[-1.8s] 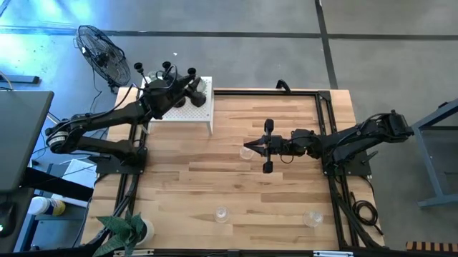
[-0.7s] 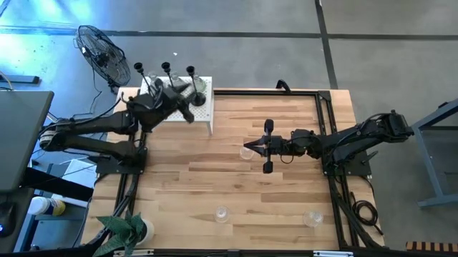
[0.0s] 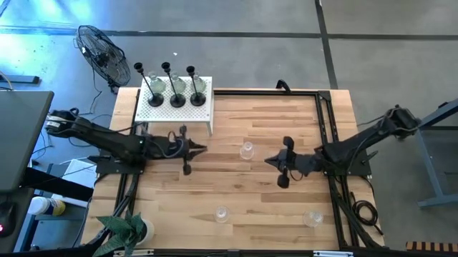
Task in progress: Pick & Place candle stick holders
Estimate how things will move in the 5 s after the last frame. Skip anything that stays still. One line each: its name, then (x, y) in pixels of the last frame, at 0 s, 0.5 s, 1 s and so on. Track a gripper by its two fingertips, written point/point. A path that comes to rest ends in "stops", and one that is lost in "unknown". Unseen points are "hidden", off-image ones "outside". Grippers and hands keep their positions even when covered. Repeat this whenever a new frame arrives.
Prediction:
clear glass candle holder: (222, 214) (222, 214) (224, 215) (226, 215) (228, 215) (228, 213) (219, 198) (201, 163) (167, 121) (151, 112) (146, 108)
robot's left gripper: (207, 148)/(208, 150) (210, 187)/(208, 192) (218, 197)/(214, 211) (224, 208)/(220, 221) (232, 209)/(229, 223) (232, 210)/(231, 219) (231, 203)/(230, 213) (206, 159)/(208, 168) (166, 112)/(172, 117) (149, 105)/(156, 108) (142, 102)/(150, 104)
robot's right gripper: (264, 161)/(264, 161) (261, 164)/(261, 164) (259, 167)/(259, 167) (258, 171)/(258, 171) stops

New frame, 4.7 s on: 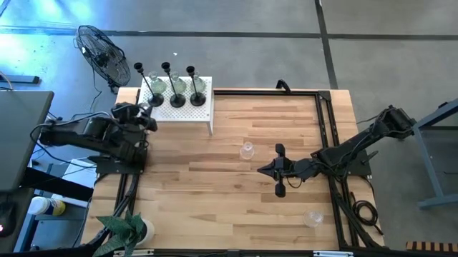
robot's left gripper: (145, 103)/(152, 105) (143, 101)/(150, 103) (148, 98)/(155, 100) (149, 98)/(156, 99) (149, 99)/(157, 100) (149, 100)/(159, 102) (145, 94)/(156, 97) (163, 106)/(164, 107) (184, 133)/(184, 134) (203, 178)/(203, 178) (214, 188)/(214, 188)
robot's right gripper: (257, 171)/(257, 171) (257, 171)/(257, 171) (256, 172)/(256, 172) (257, 172)/(257, 172) (257, 172)/(257, 172) (257, 172)/(257, 172) (257, 172)/(257, 172) (256, 172)/(256, 172) (257, 172)/(257, 172) (270, 182)/(270, 182) (304, 209)/(305, 208)

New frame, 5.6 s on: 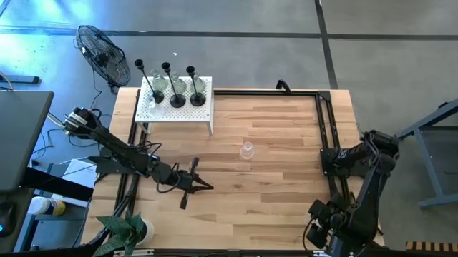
robot's left gripper: (214, 189)/(214, 189) (214, 189)/(214, 189) (214, 189)/(214, 189) (212, 186)/(212, 186) (206, 177)/(206, 177) (197, 165)/(197, 165) (196, 164)/(196, 164) (196, 164)/(196, 164) (196, 169)/(196, 169) (196, 165)/(197, 169) (208, 156)/(212, 166)
robot's right gripper: (313, 223)/(321, 212) (313, 223)/(321, 212) (309, 221)/(313, 214) (303, 220)/(306, 214) (245, 196)/(246, 189) (212, 164)/(212, 157) (209, 160)/(208, 153) (205, 158)/(205, 146) (229, 166)/(229, 164) (256, 164)/(256, 163) (257, 165)/(257, 164)

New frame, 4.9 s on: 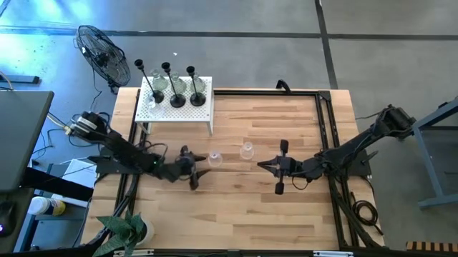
clear glass candle holder: (215, 158) (215, 158) (215, 158) (213, 155) (211, 152) (188, 133) (176, 110) (172, 103) stops
robot's left gripper: (207, 159)/(210, 170) (212, 150)/(216, 161) (217, 147)/(221, 158) (219, 149)/(222, 157) (216, 145)/(218, 152) (190, 126)/(193, 134) (177, 102)/(184, 108) (173, 97)/(180, 101) stops

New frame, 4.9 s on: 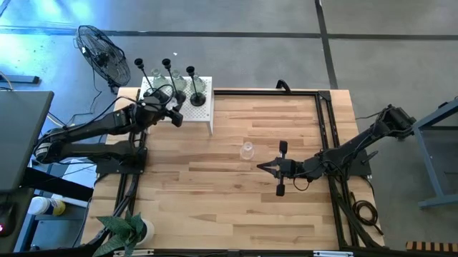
clear glass candle holder: (247, 151) (247, 151) (247, 151) (247, 151) (247, 151) (246, 151) (245, 153) (223, 135) (203, 106) stops
robot's left gripper: (172, 97)/(182, 103) (171, 91)/(180, 98) (179, 106)/(181, 108) (185, 149)/(185, 149) (184, 155)/(184, 155) (183, 153)/(183, 153) (183, 152)/(183, 152) (180, 149)/(180, 149) stops
robot's right gripper: (257, 166)/(257, 166) (257, 166)/(257, 166) (257, 166)/(257, 166) (259, 160)/(261, 155) (248, 158)/(254, 147) (239, 153)/(244, 142) (238, 153)/(240, 148) (216, 136)/(218, 129) (198, 108)/(200, 102) stops

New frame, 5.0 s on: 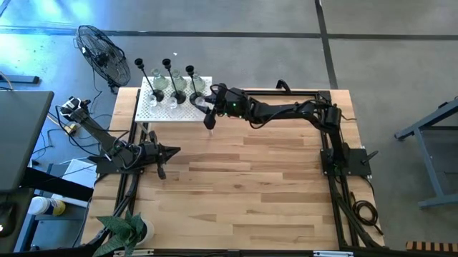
robot's right gripper: (196, 105)/(199, 98) (196, 106)/(200, 96) (194, 104)/(200, 91) (216, 111)/(218, 107) (216, 109)/(216, 109) (211, 109)/(211, 109) (210, 110)/(210, 110) (208, 111)/(208, 111) (207, 111)/(207, 111) (213, 121)/(213, 121) (252, 131)/(252, 131)

